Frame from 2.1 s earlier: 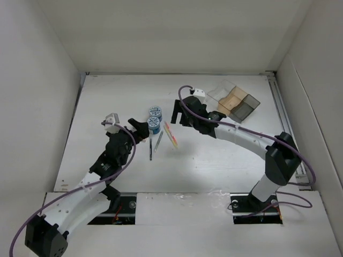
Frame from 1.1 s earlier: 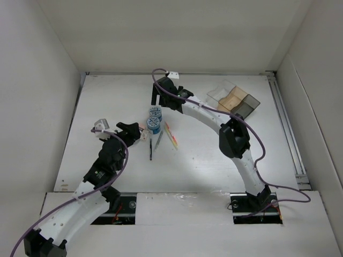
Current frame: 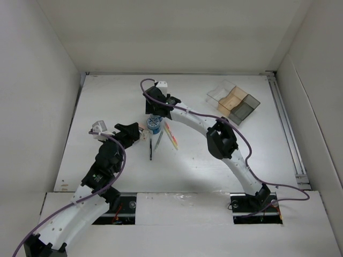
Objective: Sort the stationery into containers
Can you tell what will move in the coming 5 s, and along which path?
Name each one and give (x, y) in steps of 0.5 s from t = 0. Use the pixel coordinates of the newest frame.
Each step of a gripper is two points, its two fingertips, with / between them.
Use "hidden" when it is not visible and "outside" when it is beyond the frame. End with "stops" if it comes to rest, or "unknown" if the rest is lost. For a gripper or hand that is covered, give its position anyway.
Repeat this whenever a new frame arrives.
blue round tub: (155, 113) (177, 87) (235, 76) (229, 82) (227, 86) (225, 90) stops
blue round tub: (154, 125) (154, 125) (154, 125) (154, 125) (154, 125) (154, 125) (154, 125) (154, 125) (155, 125) (155, 124) (182, 92)
robot's left gripper: (124, 130)/(136, 123) (128, 130)/(141, 123) (133, 130)/(147, 124) (134, 129)/(148, 124) (134, 129)/(148, 123) (133, 129)/(147, 123) (122, 130)/(134, 122) (118, 132)/(128, 124) (118, 133)/(128, 124) (118, 133)/(128, 124) (122, 133)/(134, 125)
robot's right gripper: (150, 110)/(162, 110) (175, 78)/(187, 82) (233, 69)/(242, 77) (228, 74)/(237, 81) (225, 77)/(235, 84) (221, 77)/(225, 79) (152, 111)/(169, 110) (148, 121)/(164, 118) (144, 124)/(159, 120) (146, 123)/(158, 121) (174, 89)/(186, 91)

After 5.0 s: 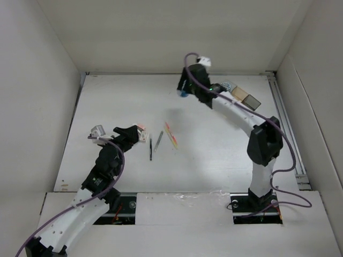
blue round tub: (183, 90) (220, 87) (218, 89) (219, 95) stops
robot's left gripper: (123, 134)/(135, 125) (129, 134)/(142, 127) (130, 133)/(143, 126) (131, 133)/(143, 126) (131, 133)/(143, 126) (128, 134)/(141, 126) (128, 134)/(140, 126) (119, 131)/(128, 123) (113, 132)/(120, 125) (107, 135)/(113, 127) (107, 136)/(113, 128)
robot's right gripper: (180, 84)/(192, 87) (219, 79)/(230, 85) (215, 82)/(226, 87) (217, 88)/(227, 93) (215, 86)/(228, 92) (197, 93)/(197, 93) (166, 125)/(171, 125) (140, 138)/(153, 136) (126, 134)/(141, 131) (127, 138)/(139, 134) (128, 137)/(138, 134)

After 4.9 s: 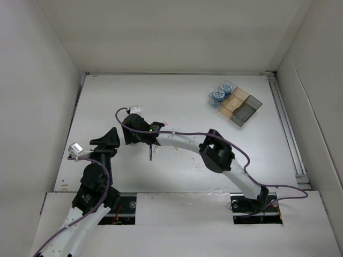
clear tub of paper clips: (135, 138) hidden hidden (237, 97) (236, 100) (235, 101) (235, 101) (235, 101) (235, 101) (235, 101) hidden
pink and white mini stapler: hidden (139, 128) hidden hidden hidden hidden (139, 128) (139, 128) (139, 128) (141, 119) hidden
robot's left gripper: (107, 136)/(113, 127) (120, 135)/(129, 127) (134, 131)/(145, 125) (134, 130)/(145, 124) (134, 129)/(145, 124) (130, 128)/(141, 122) (117, 131)/(124, 124) (114, 132)/(121, 125) (113, 132)/(119, 125) (114, 132)/(120, 125) (127, 135)/(137, 128)
robot's right gripper: (126, 138)/(137, 135) (160, 95)/(171, 97) (236, 85)/(244, 93) (237, 89)/(244, 97) (235, 87)/(245, 97) (213, 89)/(213, 89) (141, 123)/(156, 120) (134, 127)/(148, 123) (136, 130)/(144, 127) (139, 119)/(145, 119) (215, 85)/(220, 88)

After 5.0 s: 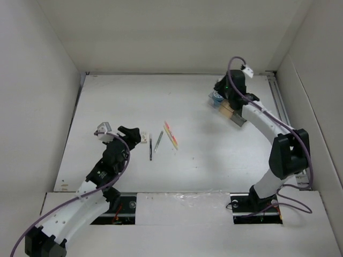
small white box: (144, 138) (144, 138) (144, 138) (144, 138) (144, 138) (144, 138) (144, 138) (144, 138) (144, 138) (146, 129) hidden
robot's left gripper: (127, 135)/(137, 128) (130, 133)/(140, 127) (130, 132)/(140, 126) (128, 131)/(138, 125) (116, 132)/(123, 125) (115, 133)/(122, 126) (114, 133)/(122, 126) (114, 134)/(122, 126) (114, 134)/(121, 127) (113, 134)/(121, 127) (133, 133)/(144, 127)
robot's right gripper: (215, 85)/(220, 89) (228, 100)/(233, 104) (227, 98)/(235, 106) (212, 98)/(212, 98) (142, 132)/(150, 131) (140, 130)/(148, 129) (139, 133)/(147, 133) (139, 135)/(144, 135) (138, 135)/(143, 135) (141, 125)/(145, 126) (226, 92)/(229, 96)

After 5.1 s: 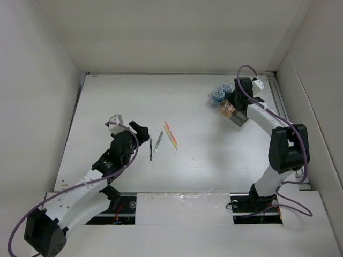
grey-green pen: (159, 141) (159, 141) (159, 141) (159, 141) (159, 141) (159, 141) (159, 140) hidden (247, 110) hidden (245, 114)
robot's left gripper: (134, 133)/(146, 127) (135, 130)/(146, 124) (134, 129)/(145, 124) (132, 129)/(142, 124) (129, 130)/(140, 124) (128, 129)/(138, 124) (128, 130)/(137, 125) (132, 131)/(142, 126) (134, 131)/(144, 126) (134, 130)/(144, 126) (120, 132)/(127, 126)
robot's right gripper: (231, 97)/(234, 100) (233, 100)/(238, 106) (205, 98)/(205, 98) (161, 140)/(170, 140) (157, 138)/(163, 138) (158, 138)/(161, 138) (159, 130)/(159, 130) (235, 94)/(235, 94) (254, 106)/(255, 107) (244, 98)/(249, 104) (162, 132)/(165, 132)

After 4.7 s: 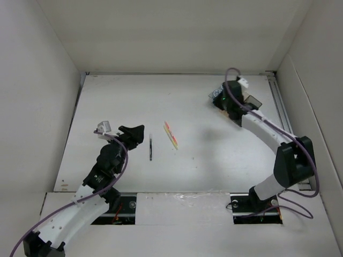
black pen: (151, 148) (151, 148) (152, 148) (174, 122) (246, 109) (246, 108) hidden (246, 113) stops
yellow highlighter: (170, 138) (170, 138) (170, 138) (170, 138) (170, 138) (170, 138) (170, 138) (170, 138) (170, 138) (170, 138) (163, 136)
robot's left gripper: (132, 130)/(142, 125) (114, 134)/(119, 128) (114, 136)/(120, 129) (121, 133)/(129, 127) (137, 132)/(147, 128) (138, 130)/(147, 127) stops
robot's right gripper: (214, 99)/(214, 100) (146, 140)/(155, 140) (152, 143)/(152, 143) (177, 116)/(177, 116) (254, 104)/(254, 104) (254, 105)/(254, 105) (246, 99)/(251, 105) (183, 123)/(183, 123) (168, 128)/(172, 128) (170, 129)/(172, 129) (173, 129)/(173, 129)

